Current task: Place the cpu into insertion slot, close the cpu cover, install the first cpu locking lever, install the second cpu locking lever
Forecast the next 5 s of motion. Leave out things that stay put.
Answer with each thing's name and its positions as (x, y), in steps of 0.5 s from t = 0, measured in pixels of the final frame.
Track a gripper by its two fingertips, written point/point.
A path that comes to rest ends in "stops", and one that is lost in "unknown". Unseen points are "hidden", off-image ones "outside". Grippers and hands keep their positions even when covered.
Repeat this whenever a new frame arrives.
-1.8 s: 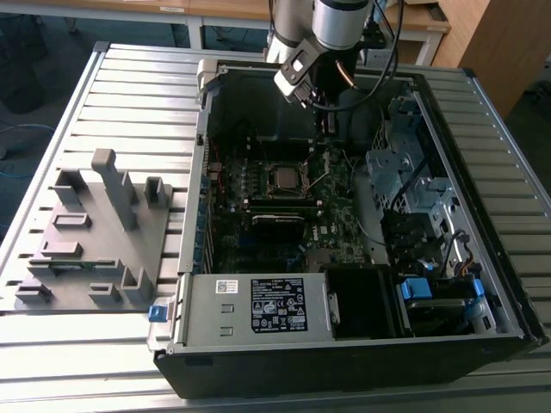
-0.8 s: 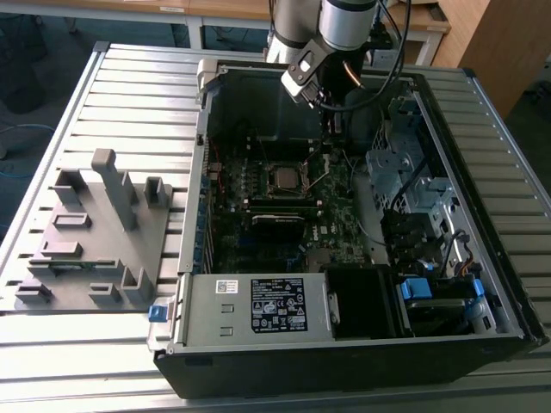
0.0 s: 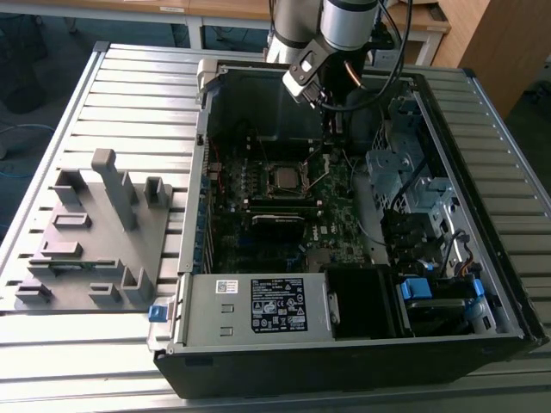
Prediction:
black robot gripper: (326, 151)/(331, 151) (328, 151)/(332, 151) (330, 151)/(334, 151) (331, 151)/(336, 151) (333, 152)/(337, 152) (334, 153)/(339, 153) stops

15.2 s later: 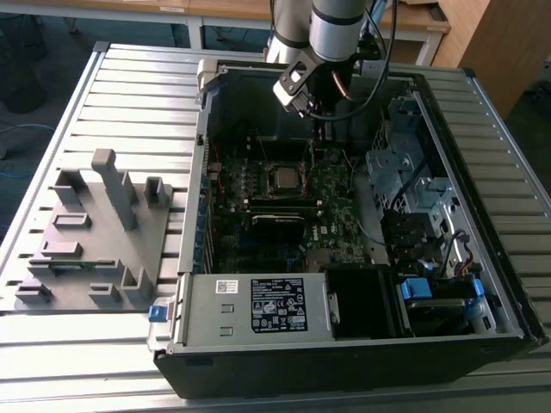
metal CPU socket cover: (307, 164) (307, 164) (306, 164) (298, 170) (287, 178) stops
black robot gripper: (317, 157)/(321, 157) (316, 157)/(320, 157) (314, 157)/(318, 157) (313, 157)/(317, 157) (312, 157)/(316, 157) (312, 157)/(316, 157) (309, 157)/(313, 157) (306, 157)/(311, 157) stops

